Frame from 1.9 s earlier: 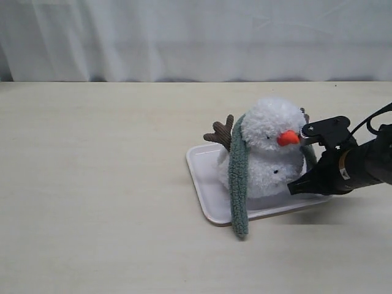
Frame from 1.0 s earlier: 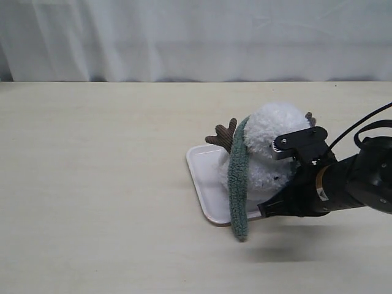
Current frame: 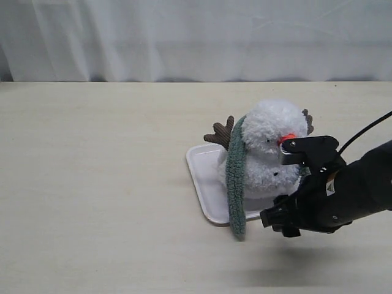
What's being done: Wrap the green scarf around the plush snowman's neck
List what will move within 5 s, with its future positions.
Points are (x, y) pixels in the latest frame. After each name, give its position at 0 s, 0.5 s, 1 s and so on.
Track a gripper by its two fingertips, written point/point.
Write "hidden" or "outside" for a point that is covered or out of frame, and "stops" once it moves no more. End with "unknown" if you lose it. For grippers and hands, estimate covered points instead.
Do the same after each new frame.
green scarf: (238, 168) (239, 166) (239, 167) (239, 168) (259, 165) (271, 167) (273, 170) (257, 170) (246, 170) stops
robot's right gripper: (273, 221)/(308, 215) (229, 237)/(261, 226) (222, 220)/(250, 211) (234, 219)/(236, 217) (278, 214)/(280, 212) (313, 204)/(316, 202) (315, 216)/(317, 214) (307, 232)/(339, 212) (319, 201)/(333, 196) (389, 142)/outside outside

